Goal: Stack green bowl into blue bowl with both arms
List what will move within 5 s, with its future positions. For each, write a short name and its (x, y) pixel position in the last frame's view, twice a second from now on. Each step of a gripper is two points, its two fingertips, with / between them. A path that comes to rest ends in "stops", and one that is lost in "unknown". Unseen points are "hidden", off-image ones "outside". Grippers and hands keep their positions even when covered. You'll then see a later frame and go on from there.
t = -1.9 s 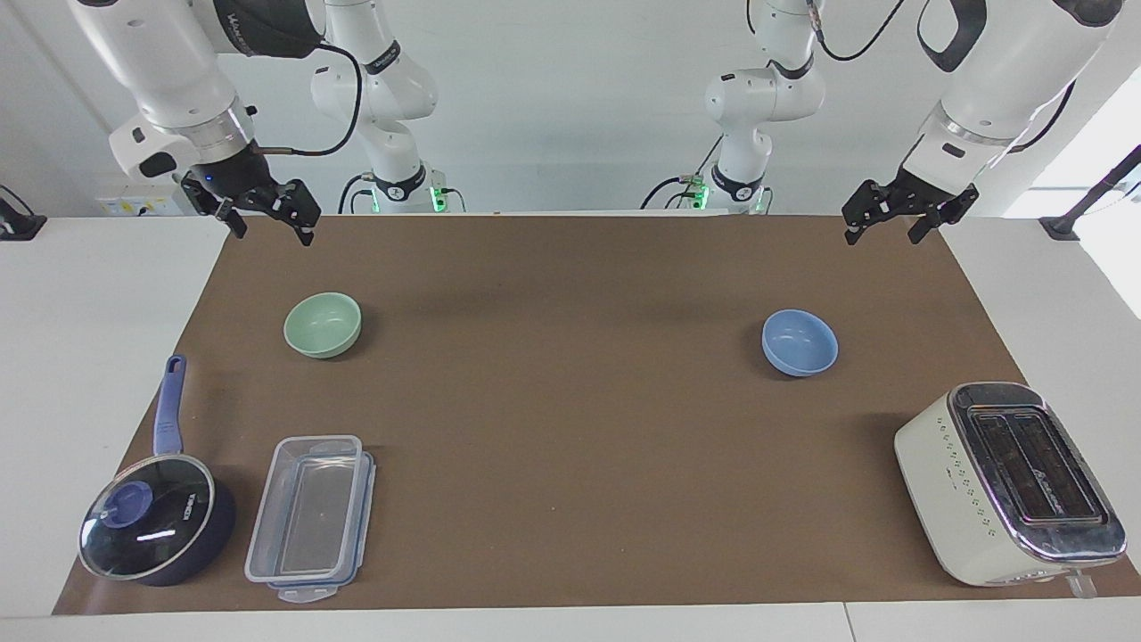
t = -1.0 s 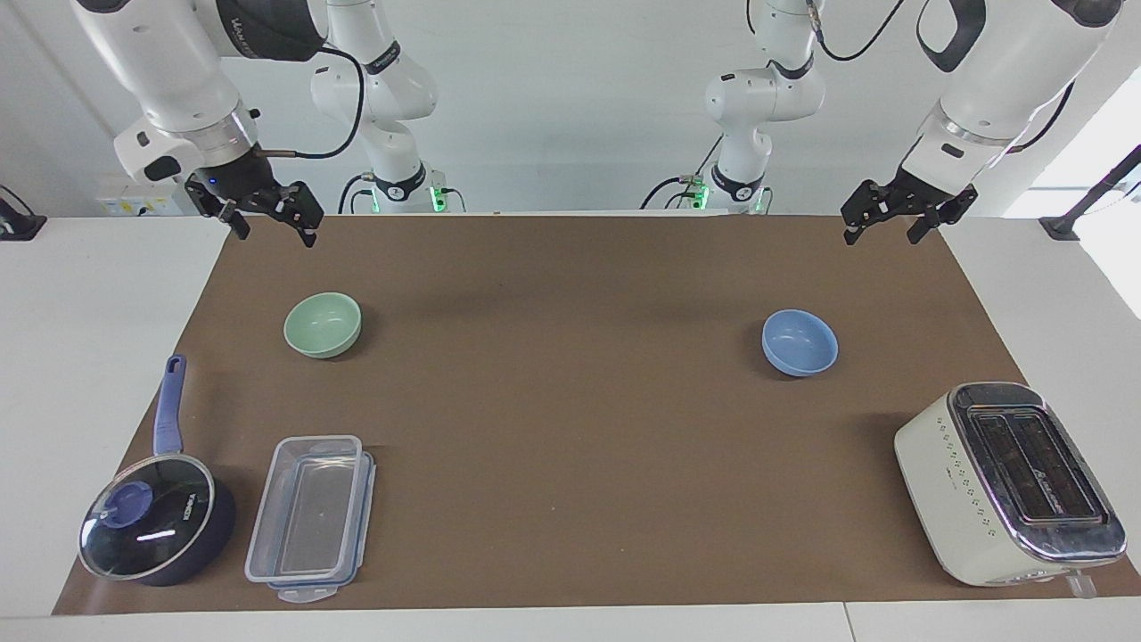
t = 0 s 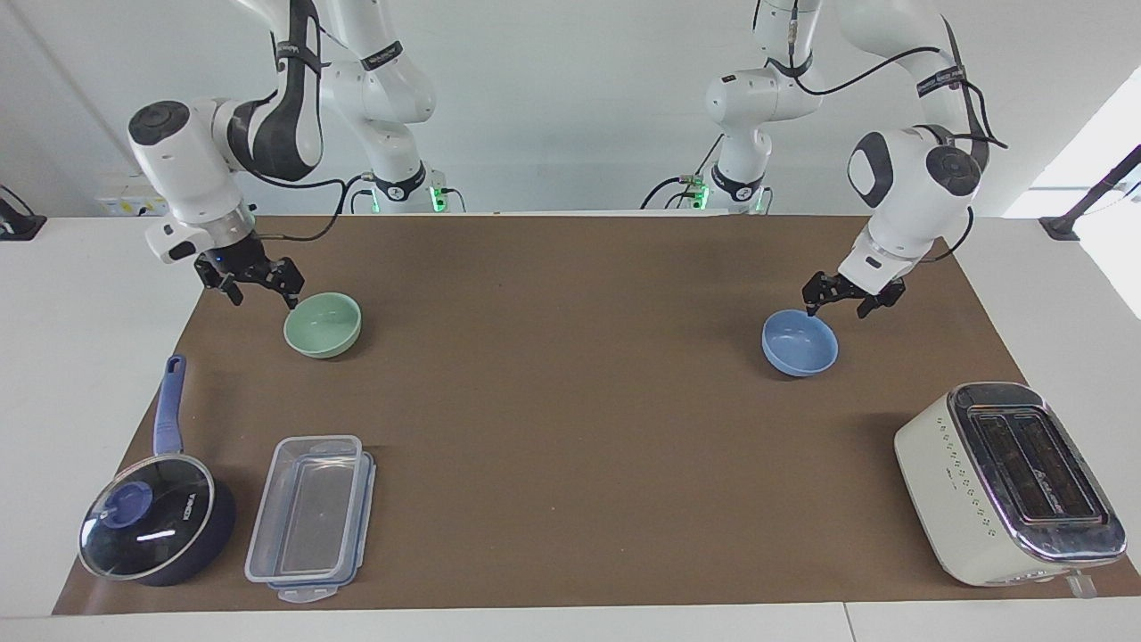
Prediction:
green bowl: (323, 325) (323, 325) (323, 325) (320, 324) (312, 318) (327, 306) (402, 292) (456, 287) (499, 293) (551, 309) (570, 313)
blue bowl: (799, 342) (799, 342) (798, 342) (794, 342) (676, 339) (589, 327) (574, 330) stops
robot's left gripper: (814, 313)/(861, 314) (807, 337)/(850, 341) (816, 345)/(834, 347) (830, 348)/(832, 348) (702, 338)/(704, 338) (606, 328)/(609, 328) (602, 331)/(605, 330) (607, 321)/(645, 319) (765, 305)/(814, 304) (850, 251)/(906, 251) (853, 249)/(910, 249)
robot's right gripper: (241, 301)/(292, 304) (265, 324)/(310, 326) (272, 323)/(312, 322) (283, 327)/(287, 327) (273, 321)/(276, 321) (288, 305)/(291, 305) (354, 299)/(356, 299) (419, 293)/(422, 292) (489, 311)/(491, 311) (526, 323)/(529, 322) (538, 325)/(540, 324)

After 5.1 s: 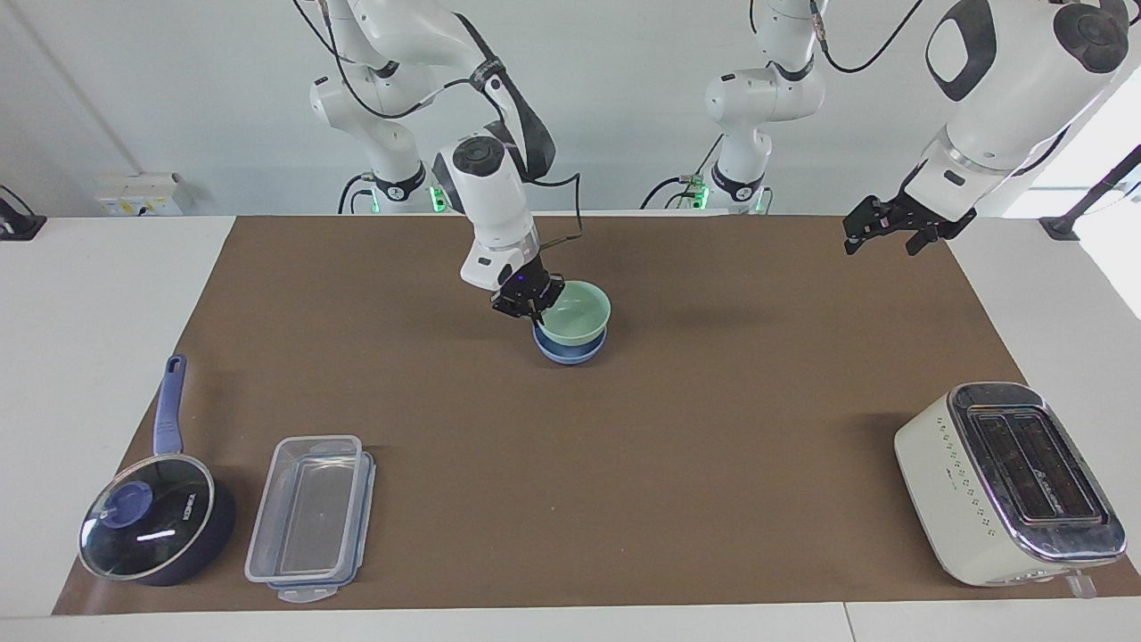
robot's right gripper: (537, 326)/(539, 325) (536, 328)/(538, 327) (526, 331)/(548, 324) (454, 323)/(506, 314) (347, 320)/(401, 321) (300, 293)/(360, 298) (281, 267)/(343, 273) (281, 260)/(344, 266) (284, 255)/(347, 261) (272, 255)/(334, 262) (272, 254)/(333, 261)

